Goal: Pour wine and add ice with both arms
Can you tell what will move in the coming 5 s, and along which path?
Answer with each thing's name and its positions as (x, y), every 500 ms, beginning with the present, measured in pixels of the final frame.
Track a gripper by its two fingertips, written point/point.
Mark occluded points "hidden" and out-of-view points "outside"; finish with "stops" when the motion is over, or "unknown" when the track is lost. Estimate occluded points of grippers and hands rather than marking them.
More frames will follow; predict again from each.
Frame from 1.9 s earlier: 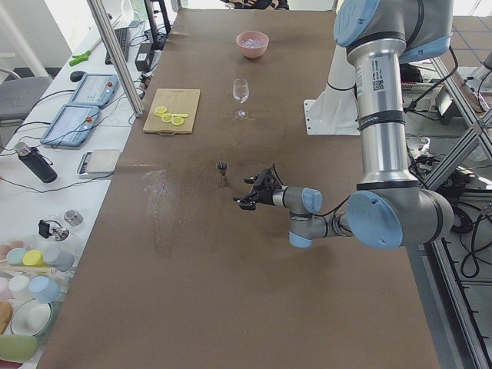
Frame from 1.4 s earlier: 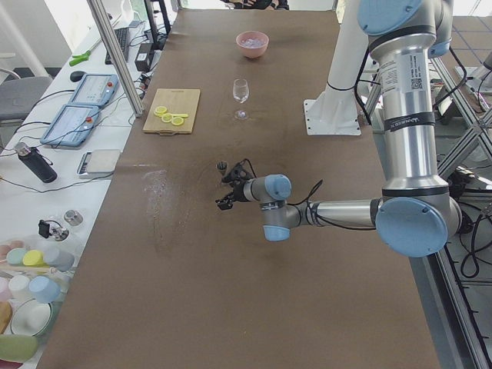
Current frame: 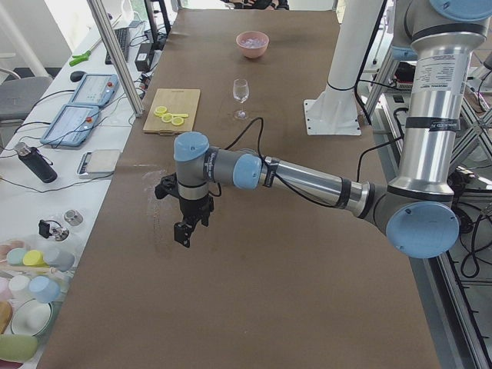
clear ice cube: (251, 43) (251, 43) (251, 43) (251, 43) (251, 43) (251, 43) (251, 43) (251, 43) (251, 43) (246, 42) (238, 41)
robot's left gripper: (186, 243)/(204, 224) (215, 277)/(225, 250) (224, 279)/(231, 250) stops
robot's right gripper: (245, 10)/(244, 4) (245, 10)/(244, 4) (242, 9)/(241, 2) (241, 15)/(241, 9) (244, 30)/(245, 23) (247, 43)/(250, 35) (250, 43)/(252, 38) (251, 44)/(252, 40) (251, 44)/(252, 41) (250, 42)/(250, 40) (238, 40)/(238, 38)

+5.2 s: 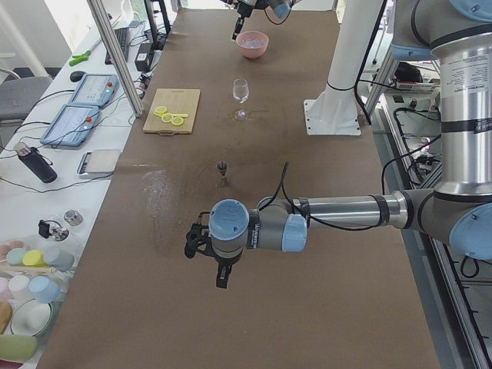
clear ice cube: (234, 40) (236, 51) (239, 61) (240, 69) (241, 73) (241, 78) (241, 79) (240, 80) (240, 83) (240, 92) (241, 98)
robot's left gripper: (224, 280)/(231, 251) (224, 281)/(231, 252) (224, 280)/(230, 251) (224, 279)/(230, 250) (224, 279)/(230, 250) (224, 279)/(231, 251) (224, 279)/(231, 251) (224, 279)/(231, 250) (224, 279)/(230, 250) (222, 276)/(228, 248) (224, 267)/(228, 239)
robot's right gripper: (234, 41)/(234, 40) (232, 52)/(232, 51) (238, 64)/(239, 62) (245, 69)/(246, 67) (246, 75)/(247, 73) (243, 79)/(244, 77) (242, 80)/(243, 77) (241, 80)/(243, 76) (240, 79)/(243, 70) (227, 66)/(230, 56) (219, 41)/(219, 31)

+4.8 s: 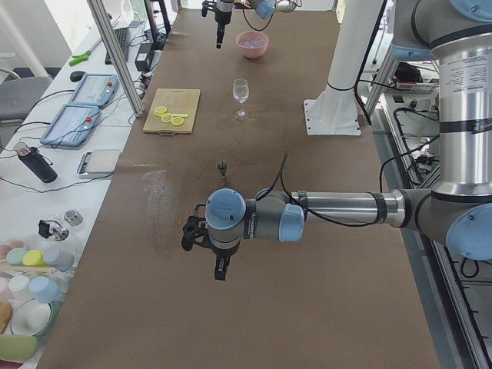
robot's left gripper: (222, 273)/(228, 245) (225, 259)/(228, 231) (226, 258)/(228, 230) (226, 258)/(229, 230) (226, 259)/(229, 230) (227, 259)/(229, 231) (227, 259)/(229, 231) (227, 260)/(229, 231) (228, 262)/(231, 233) stops
robot's right gripper: (219, 51)/(220, 40) (223, 29)/(221, 19) (234, 11)/(230, 3) (248, 4)/outside outside outside (252, 0)/outside (251, 3)/outside (251, 7)/(251, 0) stops

